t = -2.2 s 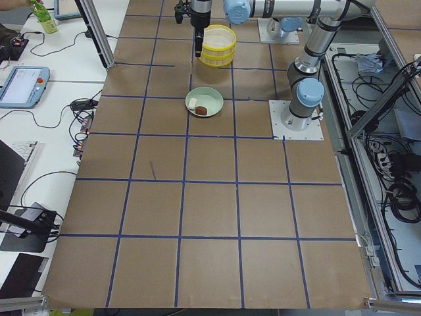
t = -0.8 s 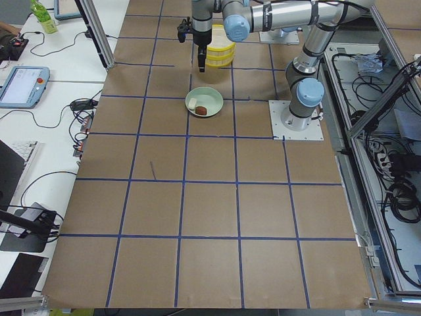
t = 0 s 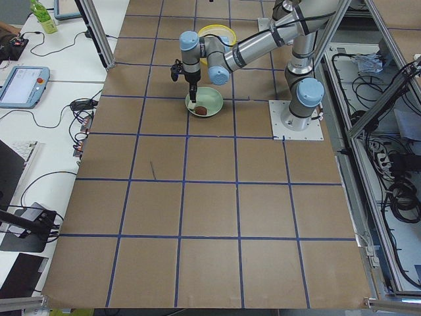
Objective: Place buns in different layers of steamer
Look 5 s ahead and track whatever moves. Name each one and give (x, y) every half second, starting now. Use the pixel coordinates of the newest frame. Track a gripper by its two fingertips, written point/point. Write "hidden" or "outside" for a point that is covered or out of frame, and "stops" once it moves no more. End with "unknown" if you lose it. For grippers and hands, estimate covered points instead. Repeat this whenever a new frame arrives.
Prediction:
white bun: (192, 103) (192, 103) (192, 103) (192, 99) (193, 90) (194, 80) (195, 69) (197, 58) (202, 50) hidden hidden
yellow steamer layer: (217, 39) (217, 39) (217, 39) (216, 38) (215, 34) (214, 29) (213, 18) (211, 8) (211, 5) (211, 6) (211, 10)
robot's left gripper: (195, 102)/(196, 90) (192, 107)/(193, 94) (189, 108)/(191, 96) (192, 107)/(191, 101) (189, 99)/(189, 98) (190, 82)/(190, 81) (192, 70)/(192, 68) (195, 59)/(194, 58) (200, 48)/(200, 47) (206, 49)/(202, 44) (204, 53)/(199, 42)
robot's right gripper: (211, 3)/outside (213, 24)/(213, 16) (214, 30)/(215, 23) (215, 32)/(215, 25) (215, 32)/(215, 28) (215, 30)/(215, 29) (210, 21)/(210, 20) (208, 3)/(208, 2) stops

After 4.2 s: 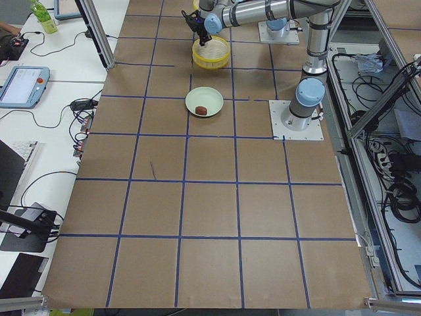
brown bun: (201, 111) (201, 111) (201, 111) (201, 111) (201, 111) (201, 111) (201, 111) (201, 111) (198, 104) (196, 90) (198, 65)
yellow steamer layer: (210, 4) (211, 7) (211, 11) (211, 19) (210, 32) (211, 38) stops
robot's left gripper: (202, 46)/(201, 45) (207, 50)/(201, 42) (199, 59)/(195, 48) (195, 79)/(195, 67) (202, 100)/(200, 88) (205, 108)/(203, 96) (202, 113)/(200, 101) (202, 113)/(200, 105) (198, 108)/(198, 106) (196, 86)/(196, 85) (197, 59)/(196, 58)
robot's right gripper: outside outside (209, 2)/(209, 2) (208, 17)/(208, 16) (208, 28)/(208, 27) (209, 31)/(209, 30) (210, 31)/(210, 30) (212, 31)/(211, 30) (212, 30)/(212, 29) (212, 31)/(210, 25) (203, 11)/(203, 2)

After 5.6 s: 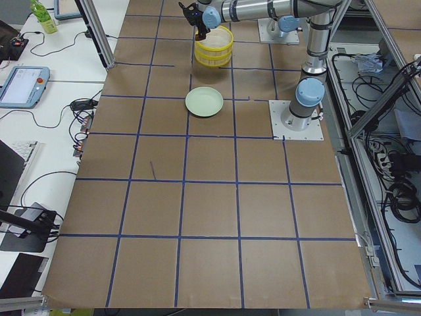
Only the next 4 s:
brown bun: (200, 37) (205, 40) (211, 42) (216, 43) (221, 43) (225, 43) stops
robot's left gripper: (201, 38)/(200, 37) (206, 39)/(202, 33) (208, 39)/(200, 27) (200, 47)/(196, 35) (191, 55)/(190, 42) (201, 58)/(201, 43) (208, 57)/(206, 42) (210, 57)/(209, 43) (211, 57)/(210, 43)

